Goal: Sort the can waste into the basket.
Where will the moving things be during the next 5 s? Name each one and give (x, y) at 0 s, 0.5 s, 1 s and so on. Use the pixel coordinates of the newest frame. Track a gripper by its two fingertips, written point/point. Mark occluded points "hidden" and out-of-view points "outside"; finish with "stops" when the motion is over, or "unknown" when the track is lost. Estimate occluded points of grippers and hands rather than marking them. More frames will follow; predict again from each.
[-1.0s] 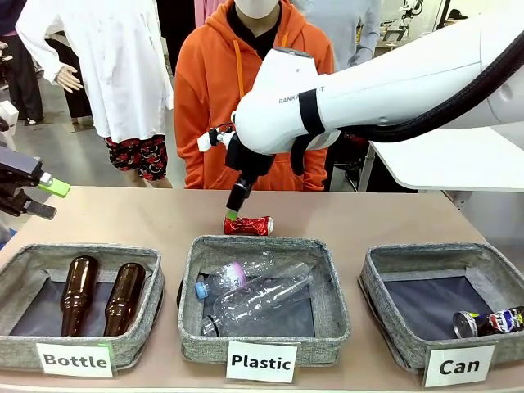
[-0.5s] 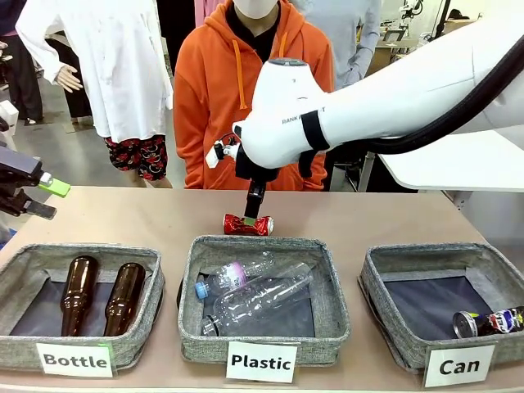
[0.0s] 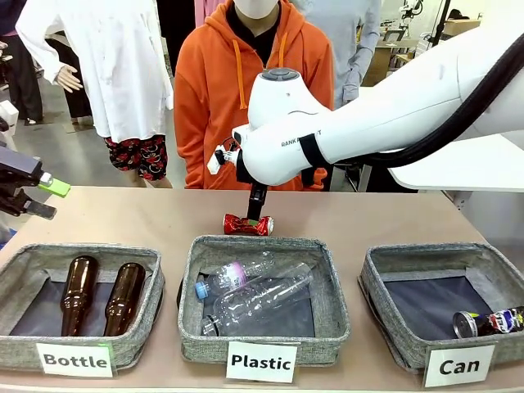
crushed red can: (248, 225) (248, 225) (248, 225) (248, 225) (251, 221) (254, 208) (270, 186) (307, 201) (294, 195) (427, 253) (464, 239)
robot's right gripper: (259, 199)/(252, 224) (260, 205)/(255, 229) (260, 214)/(257, 238) (255, 232)/(255, 234) (255, 231)/(254, 233) (254, 218)/(254, 218) (268, 192)/(268, 192) (308, 226)/(308, 226) (297, 220)/(297, 220) (414, 274)/(414, 274) (464, 251)/(464, 251)

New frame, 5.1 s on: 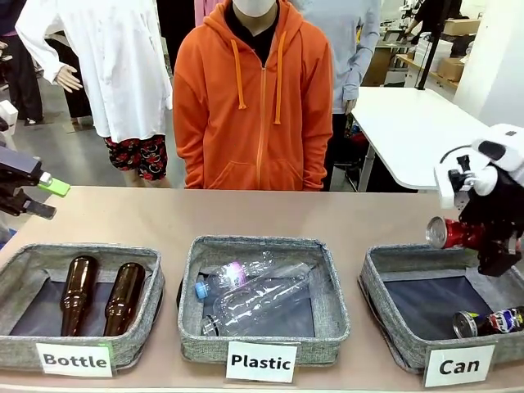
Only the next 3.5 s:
crushed red can: (472, 236) (473, 255) (455, 283) (445, 292) (442, 288) stops
robot's right gripper: (464, 256)/(464, 256) (468, 273)/(473, 287) (467, 267)/(476, 291) (470, 254)/(473, 287) (444, 264)/(422, 267) (415, 228)/(401, 190) (408, 215)/(398, 173) (411, 220)/(400, 178)

